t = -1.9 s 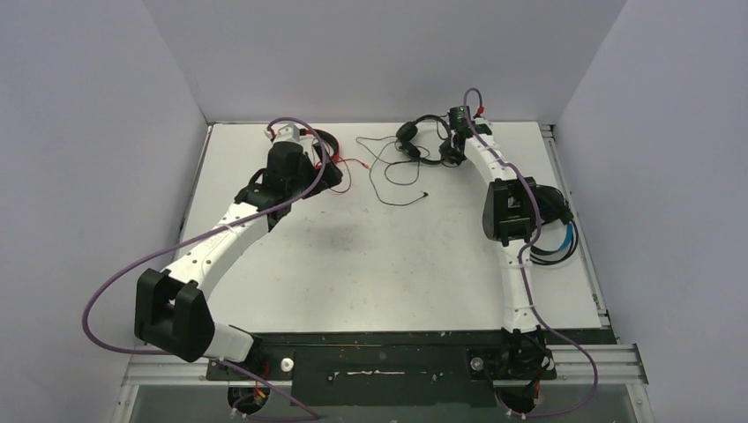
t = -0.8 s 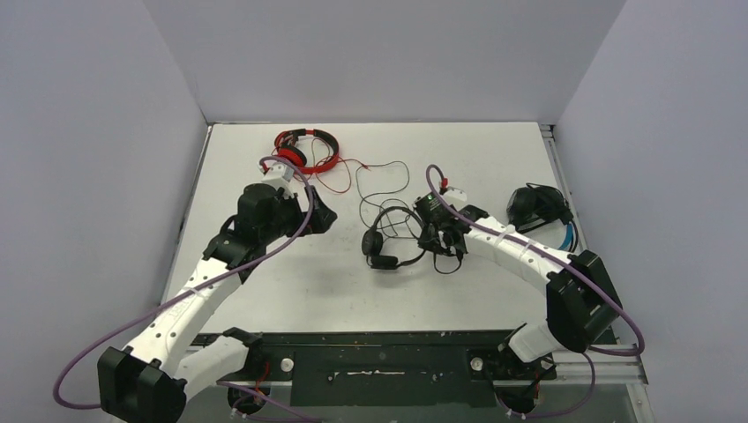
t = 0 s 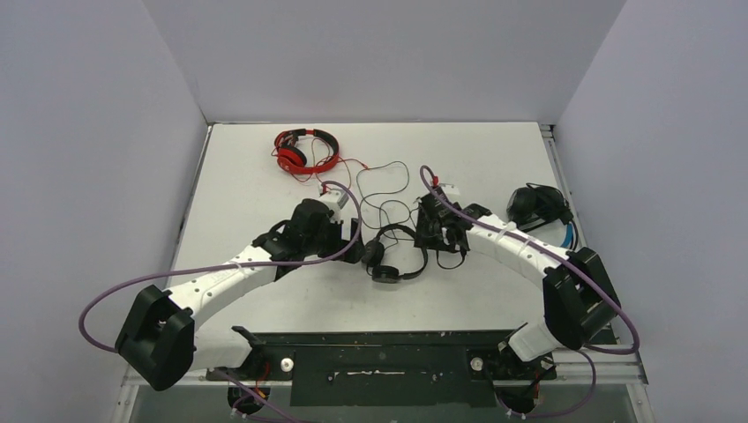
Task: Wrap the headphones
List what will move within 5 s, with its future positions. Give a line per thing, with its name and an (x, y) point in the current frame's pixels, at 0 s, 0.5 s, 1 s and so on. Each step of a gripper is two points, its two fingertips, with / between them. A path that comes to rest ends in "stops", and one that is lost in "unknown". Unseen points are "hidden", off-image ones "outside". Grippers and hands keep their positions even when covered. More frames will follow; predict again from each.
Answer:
robot's left gripper: (338, 246)/(366, 251) (349, 244)/(376, 254) (356, 244)/(382, 253) (364, 248)/(378, 251) (356, 235)/(363, 235) (360, 234)/(383, 238) (365, 240)/(380, 243) (372, 237)/(383, 236) (372, 233)/(383, 234) stops
robot's right gripper: (417, 245)/(430, 246) (417, 243)/(431, 242) (413, 244)/(421, 243) (415, 244)/(416, 244) (417, 243)/(418, 243) (416, 245)/(417, 245) (415, 240)/(416, 240) (416, 232)/(417, 231) (410, 235)/(425, 232) (410, 226)/(423, 221) (411, 226)/(421, 222)

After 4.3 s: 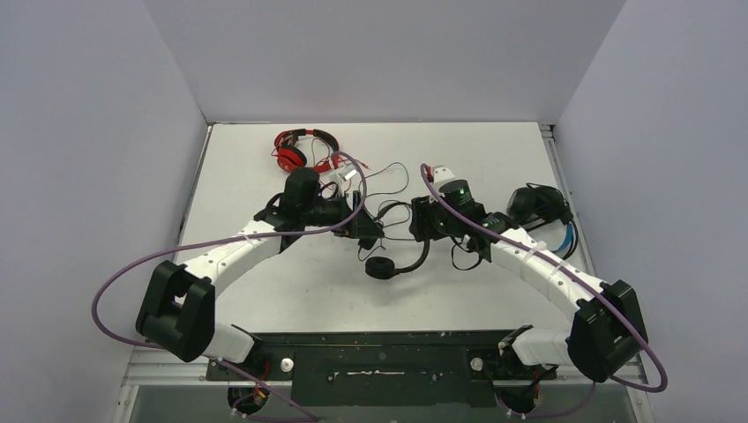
black headphones with cable: (394, 241) (393, 240) (393, 239) (396, 229) (409, 201) (430, 164) (441, 134) (447, 121) (464, 116) (489, 112) (502, 120)
robot's left gripper: (373, 233)/(384, 234) (373, 232)/(384, 234) (373, 230)/(384, 232) (356, 214)/(376, 220) (317, 204)/(344, 211) (326, 212)/(351, 217) (368, 205)/(392, 221) (406, 180)/(420, 189) (416, 206)/(417, 206) (437, 227)/(437, 227) (450, 259)/(450, 259)
robot's right gripper: (409, 228)/(425, 223) (410, 226)/(423, 221) (414, 225)/(416, 224) (420, 225)/(421, 224) (443, 191)/(444, 191) (466, 172)/(467, 173) (473, 150)/(474, 151) (471, 143)/(472, 144) (495, 135)/(496, 136) (500, 148)/(501, 149) (523, 154)/(524, 155)

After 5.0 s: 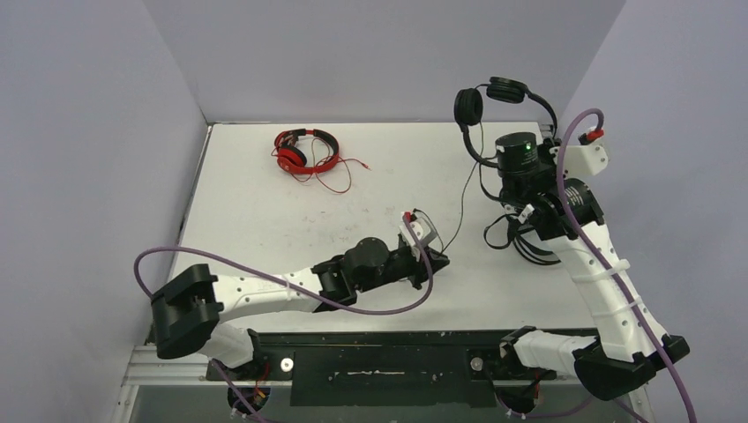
black headphones with cable: (503, 120) (477, 167) (442, 218) (407, 245) (392, 263) (390, 254) (389, 229) (393, 199) (400, 168) (417, 140) (418, 140)
robot's left gripper: (449, 259)/(449, 259) (411, 248)/(411, 248) (398, 230)/(398, 230) (377, 191)/(377, 191) (371, 178)/(371, 178) (375, 177)/(375, 177) (373, 175)/(373, 175) (376, 172)/(378, 172) (391, 186)/(396, 189) (408, 208)/(414, 212) (392, 208)/(410, 218)
robot's right gripper: (525, 155)/(525, 156) (510, 191)/(511, 192) (474, 225)/(474, 226) (435, 241)/(436, 240) (420, 252)/(421, 252) (416, 245)/(417, 245) (416, 220)/(417, 219) (409, 204)/(410, 203) (428, 166)/(429, 167) (447, 149)/(448, 149) (449, 150)/(450, 151)

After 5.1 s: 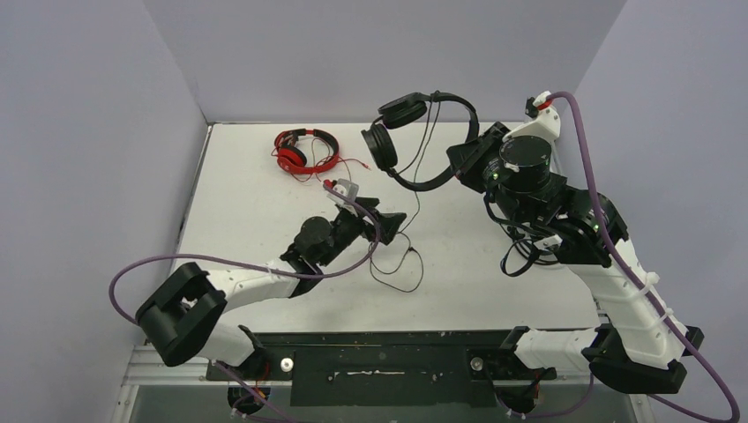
black headphones with cable: (418, 140) (417, 141) (422, 143) (439, 135) (459, 130) (474, 146) (456, 190) (417, 229) (394, 251) (385, 252) (384, 246)
robot's left gripper: (381, 201)/(405, 214) (397, 218)/(421, 238) (419, 225)/(419, 226) (390, 250)/(390, 250) (380, 250)/(380, 250) (374, 261)/(374, 261) (377, 241)/(377, 241) (378, 204)/(378, 204) (375, 185)/(375, 185) (371, 174)/(371, 174) (366, 170)/(366, 170)
robot's right gripper: (450, 150)/(451, 151) (449, 151)/(450, 151) (454, 153)/(455, 154) (471, 151)/(472, 152) (501, 146)/(502, 147) (517, 162)/(518, 163) (496, 206)/(497, 207) (448, 233)/(449, 234) (418, 247)/(419, 246) (408, 250)/(410, 250) (416, 241)/(417, 240)

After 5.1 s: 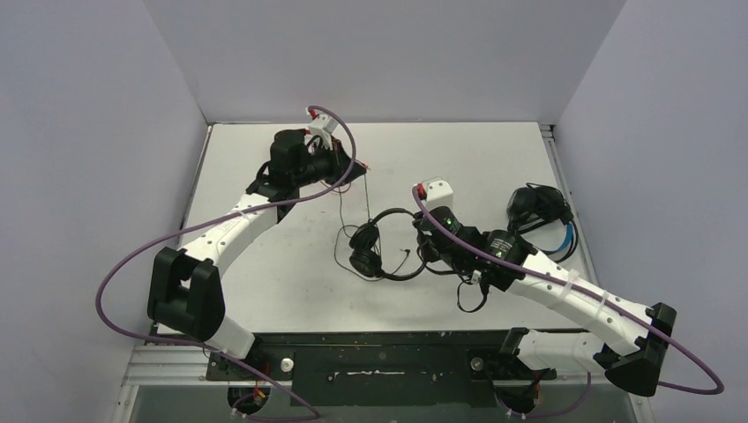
black headphones with cable: (385, 245) (380, 239) (378, 211) (380, 165) (383, 149) (393, 137) (419, 131) (444, 125) (464, 125) (452, 159) (439, 192)
robot's left gripper: (365, 168)/(365, 168) (366, 163)/(366, 163) (355, 168)/(357, 169) (352, 188)/(359, 193) (352, 202)/(374, 217) (371, 209)/(391, 226) (391, 211)/(391, 211) (380, 238)/(380, 238) (377, 249)/(377, 249) (370, 239)/(370, 239) (365, 219)/(365, 219)
robot's right gripper: (416, 240)/(417, 240) (407, 234)/(409, 233) (401, 196)/(402, 196) (407, 162)/(408, 163) (413, 154)/(414, 154) (418, 144)/(419, 144) (421, 141)/(422, 141) (469, 127)/(470, 127) (499, 141)/(500, 142) (509, 176)/(510, 176) (491, 200)/(492, 201)

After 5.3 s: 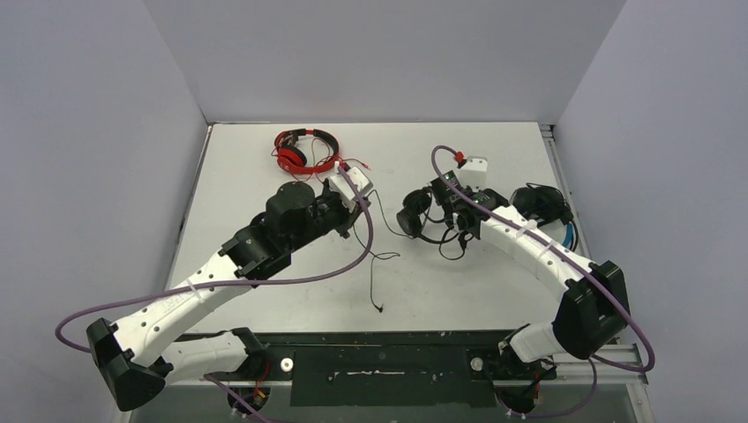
black headphones with cable: (430, 215) (406, 245) (393, 258) (386, 250) (385, 225) (386, 188) (389, 156) (401, 127) (406, 115) (410, 108) (420, 104)
robot's left gripper: (370, 201)/(370, 201) (363, 171)/(363, 171) (357, 165)/(357, 165) (355, 157)/(355, 157) (358, 166)/(358, 166) (366, 172)/(366, 172) (390, 186)/(392, 187) (399, 205)/(401, 207) (392, 199)/(409, 215) (408, 201)/(413, 206) (406, 232)/(406, 232)
robot's right gripper: (464, 216)/(465, 217) (439, 238)/(440, 237) (424, 249)/(425, 249) (413, 236)/(414, 235) (418, 214)/(419, 213) (420, 187)/(421, 188) (416, 159)/(417, 159) (434, 134)/(435, 134) (442, 123)/(443, 124) (441, 120)/(442, 120) (471, 115)/(473, 115)

